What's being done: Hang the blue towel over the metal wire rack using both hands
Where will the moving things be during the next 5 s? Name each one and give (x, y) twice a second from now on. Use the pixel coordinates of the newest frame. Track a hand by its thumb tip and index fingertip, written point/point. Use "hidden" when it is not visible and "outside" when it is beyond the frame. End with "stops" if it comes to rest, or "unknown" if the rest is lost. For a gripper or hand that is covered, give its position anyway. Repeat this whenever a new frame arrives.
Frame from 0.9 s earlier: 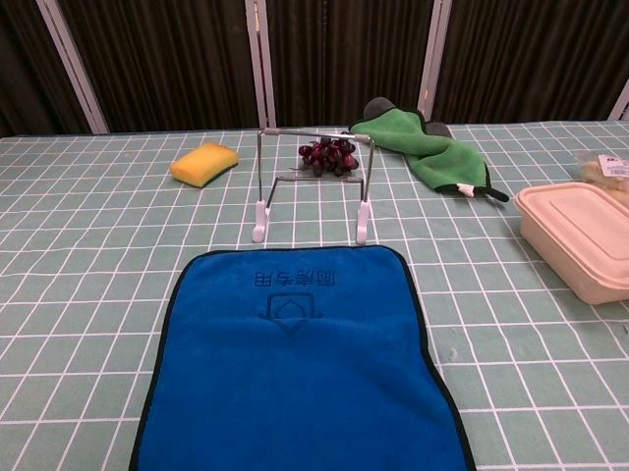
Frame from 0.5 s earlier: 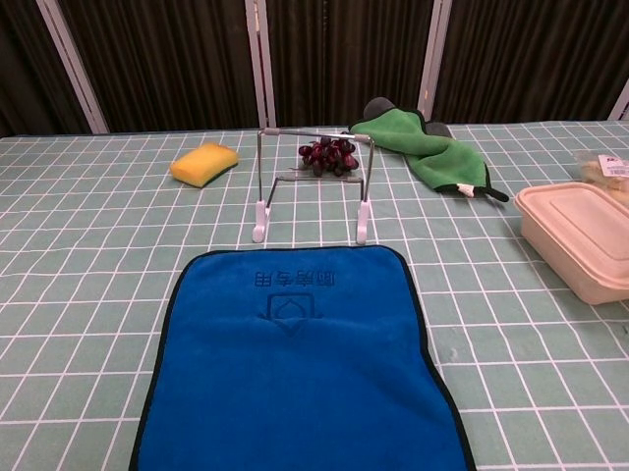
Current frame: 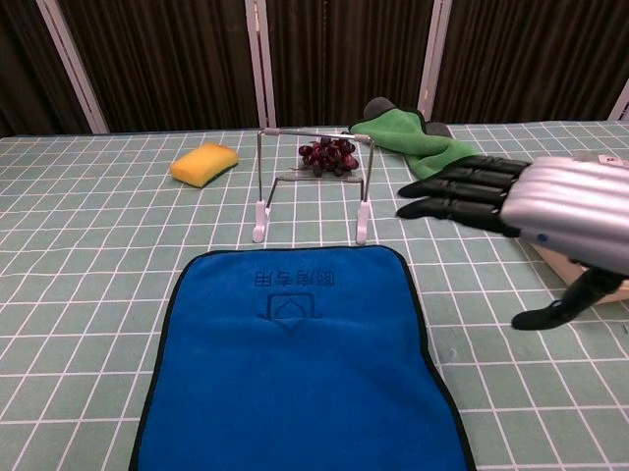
left robot hand: outside outside outside outside outside outside (21, 323)/(70, 262) (109, 335)/(153, 289) (156, 352)/(198, 315) (174, 355)/(218, 321) (188, 341)/(215, 329)
right robot hand: (513, 323)/(397, 213) (450, 364)/(335, 305) (448, 356)/(337, 301) (423, 354)/(316, 298) (396, 344)/(311, 303) (383, 337)/(342, 320) (377, 339)/(356, 331) (372, 339)/(351, 330) (373, 339)/(351, 331) stops

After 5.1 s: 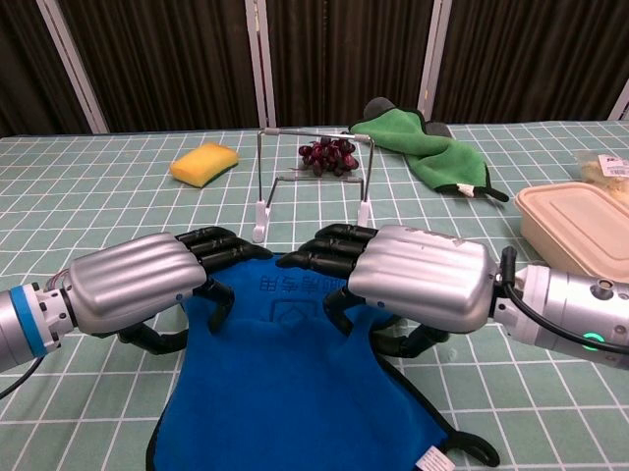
blue towel: (296, 367) (297, 312) (291, 172) (288, 109) (284, 76) (284, 93) (282, 131) (284, 150) (289, 158) (295, 180) (294, 182)
left robot hand: (191, 338)/(213, 331) (188, 259)/(213, 243) (173, 131)/(198, 104) (193, 61)/(219, 32) (200, 30)/(218, 0) (196, 52)/(213, 20) (188, 96)/(208, 69) (185, 119)/(204, 93) (190, 130)/(207, 105) (196, 152)/(216, 42) (165, 163)/(183, 65)
right robot hand: (371, 341)/(348, 334) (371, 250)/(346, 237) (383, 107)/(354, 81) (368, 51)/(343, 26) (359, 11)/(338, 0) (366, 38)/(344, 18) (367, 91)/(346, 63) (375, 113)/(353, 86) (380, 120)/(358, 94) (384, 142)/(343, 54) (396, 142)/(355, 46)

